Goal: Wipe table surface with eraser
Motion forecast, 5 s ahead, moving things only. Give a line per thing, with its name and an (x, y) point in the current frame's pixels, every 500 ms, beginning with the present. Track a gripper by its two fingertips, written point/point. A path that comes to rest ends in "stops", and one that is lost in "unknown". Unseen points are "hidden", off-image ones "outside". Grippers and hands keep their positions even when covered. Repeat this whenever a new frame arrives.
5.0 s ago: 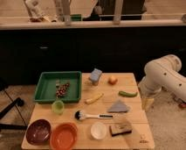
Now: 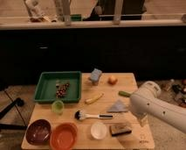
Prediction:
wooden block eraser: (121, 130) (121, 129) (121, 128) (121, 128) (121, 127) (121, 126) (121, 126) (121, 125) (121, 124) stops
robot's right gripper: (141, 125)/(124, 108) (140, 128)/(122, 112) (138, 130)/(119, 116) (135, 133)/(116, 119) (133, 134)/(115, 121) (132, 135)/(114, 122) (131, 135)/(114, 123) (128, 133)/(117, 125) (124, 128)/(122, 127) (123, 121)/(122, 120) (126, 119)/(124, 118)

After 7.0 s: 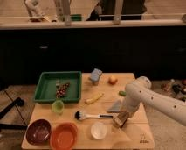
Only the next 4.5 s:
wooden block eraser: (121, 119) (123, 120) (125, 123) (126, 126) (126, 126) (125, 125) (124, 126) (124, 125) (125, 123) (125, 122)
robot's right gripper: (125, 115)/(124, 114) (128, 116)/(126, 115) (130, 118)/(129, 117) (131, 122)/(129, 121) (137, 122)/(135, 120) (132, 117)/(131, 116) (128, 121)/(126, 120) (133, 123)/(132, 122) (136, 118)/(134, 117) (127, 117)/(126, 116)

